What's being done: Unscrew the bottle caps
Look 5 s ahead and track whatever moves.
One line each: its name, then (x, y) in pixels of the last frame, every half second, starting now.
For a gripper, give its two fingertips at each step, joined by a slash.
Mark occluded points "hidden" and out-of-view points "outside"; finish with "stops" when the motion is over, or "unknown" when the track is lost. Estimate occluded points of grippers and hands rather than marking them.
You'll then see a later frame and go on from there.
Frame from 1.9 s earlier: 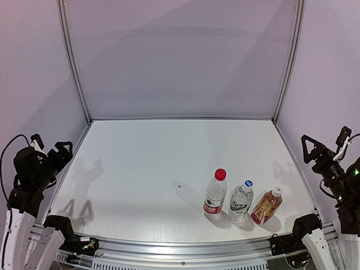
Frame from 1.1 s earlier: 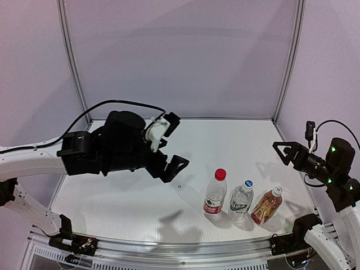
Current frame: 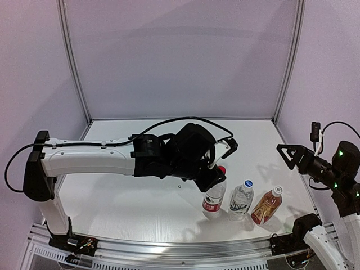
clear bottle with red label: (215, 196) (199, 187) (166, 161) (177, 165) (189, 168) (200, 171) (190, 173) (185, 175) (191, 177) (198, 182) (201, 185)
red bottle cap: (220, 170) (202, 163) (160, 137) (166, 138) (172, 139) (177, 140) (162, 145) (158, 147) (165, 146) (170, 152) (173, 156)
left gripper: (226, 178)/(216, 168) (208, 169)/(199, 160) (167, 141)/(158, 135) (174, 143)/(165, 136) (180, 145)/(173, 137) (186, 147)/(179, 139) (172, 151)/(165, 143) (162, 155)/(153, 143) (158, 160)/(150, 138) (180, 157)/(173, 142) (179, 154)/(174, 140)
right gripper: (277, 147)/(287, 150) (260, 132)/(271, 138) (219, 126)/(228, 129) (210, 146)/(219, 139) (201, 167)/(209, 148) (192, 186)/(200, 157) (187, 188)/(195, 163) (182, 186)/(193, 167) (189, 187)/(201, 168) (195, 192)/(207, 172) (197, 194)/(209, 175)

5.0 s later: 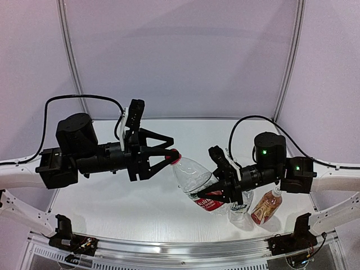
clear bottle with red label: (201, 185) (201, 185) (201, 184) (191, 168) (187, 161) (190, 154) (188, 150) (190, 157) (190, 163) (188, 167) (188, 165)
red bottle cap: (173, 156) (173, 157) (173, 155) (165, 140) (161, 131) (167, 120) (168, 117) (169, 125) (168, 130) (164, 135) (165, 132)
left gripper: (179, 154)/(174, 141) (178, 150)/(172, 136) (181, 152)/(178, 143) (172, 135)/(170, 130) (169, 125)/(167, 122) (174, 117)/(163, 114) (166, 110)/(149, 104) (165, 129)/(160, 114) (164, 140)/(166, 120) (166, 141)/(168, 123) (170, 134)/(170, 124)
right gripper: (197, 194)/(209, 175) (197, 194)/(209, 175) (197, 193)/(209, 174) (187, 172)/(199, 161) (183, 166)/(195, 156) (184, 156)/(197, 148) (183, 154)/(197, 145) (185, 164)/(200, 150) (186, 170)/(200, 153) (183, 175)/(197, 157) (183, 172)/(197, 156)

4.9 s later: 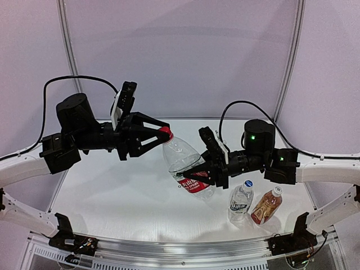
clear bottle with red label: (188, 167) (187, 153) (191, 147) (191, 145) (190, 145) (189, 158) (189, 162) (189, 163) (189, 158) (189, 150) (189, 142)
red bottle cap: (165, 134) (166, 118) (172, 112) (174, 108) (172, 107) (167, 121) (166, 127) (166, 127) (168, 122) (169, 113) (171, 103)
left gripper: (169, 136)/(170, 125) (174, 117)/(169, 111) (180, 109)/(178, 105) (173, 123)/(159, 117) (159, 133)/(145, 122) (167, 135)/(163, 118) (174, 132)/(172, 119) (176, 128)/(174, 118) (179, 123)/(173, 116) (183, 119)/(172, 114) (188, 114)/(171, 112)
right gripper: (183, 174)/(197, 157) (182, 158)/(197, 146) (186, 149)/(199, 141) (185, 148)/(199, 141) (185, 151)/(200, 141) (184, 165)/(199, 150) (183, 170)/(199, 153) (183, 170)/(199, 153) (183, 164)/(199, 149) (183, 155)/(198, 143) (183, 146)/(198, 137)

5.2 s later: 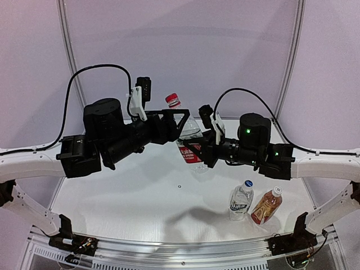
clear bottle with red label: (190, 138) (188, 141) (186, 154) (182, 167) (175, 159) (167, 150) (153, 151) (136, 157) (126, 161) stops
red bottle cap: (172, 99) (169, 138) (204, 207) (212, 211) (209, 207) (205, 203) stops
left gripper: (190, 112)/(170, 111) (167, 134)/(145, 123) (145, 136)/(138, 117) (167, 158)/(156, 134) (165, 148)/(154, 131) (162, 137)/(151, 128) (151, 138)/(140, 132) (137, 142)/(126, 138) (131, 141)/(116, 140) (135, 141)/(112, 139) (130, 140)/(107, 138)
right gripper: (183, 142)/(197, 134) (183, 147)/(197, 137) (182, 161)/(197, 148) (178, 176)/(192, 158) (179, 174)/(190, 154) (179, 171)/(188, 150) (190, 166)/(201, 147) (205, 161)/(219, 146) (213, 158)/(228, 146) (214, 165)/(231, 153) (224, 173)/(242, 163)

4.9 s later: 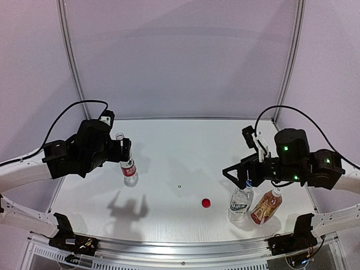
clear bottle with blue-and-white cap: (241, 202) (241, 202) (239, 203) (220, 193) (210, 195) (210, 194) (211, 192) (204, 186) (187, 174) (181, 167) (181, 162)
left gripper: (130, 140)/(107, 138) (132, 138)/(109, 137) (133, 139)/(110, 138) (160, 174)/(142, 152) (196, 193)/(184, 167) (210, 194)/(198, 171) (216, 192)/(204, 175) (211, 186)/(197, 170) (190, 173)/(175, 156) (182, 166)/(167, 147) (181, 161)/(166, 142)
right gripper: (223, 171)/(241, 161) (232, 187)/(248, 178) (235, 185)/(246, 179) (216, 172)/(225, 166) (208, 173)/(212, 166) (205, 172)/(211, 163) (203, 171)/(212, 160) (209, 172)/(216, 156) (208, 192)/(206, 166) (196, 193)/(195, 165) (187, 183)/(191, 157)

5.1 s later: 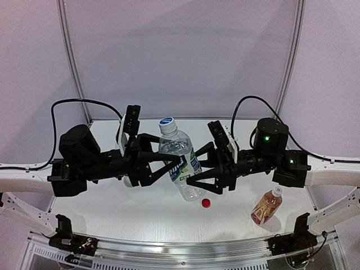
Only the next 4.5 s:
clear bottle with blue-and-white cap: (182, 160) (183, 157) (193, 157) (193, 167) (191, 170) (190, 171) (189, 172) (189, 173) (191, 168) (196, 165)
left gripper: (181, 160)/(166, 141) (184, 162)/(168, 140) (158, 158)/(147, 137) (160, 152)/(151, 133) (175, 139)/(167, 125) (184, 137)/(178, 126) (189, 138)/(183, 128) (191, 139)/(187, 132) (195, 133)/(190, 128) (201, 129)/(190, 125)
right gripper: (187, 181)/(191, 156) (186, 176)/(192, 154) (193, 174)/(202, 157) (194, 182)/(203, 167) (191, 185)/(200, 170) (191, 186)/(200, 171) (191, 188)/(199, 172) (190, 189)/(199, 173) (191, 183)/(201, 170) (195, 178)/(206, 168)

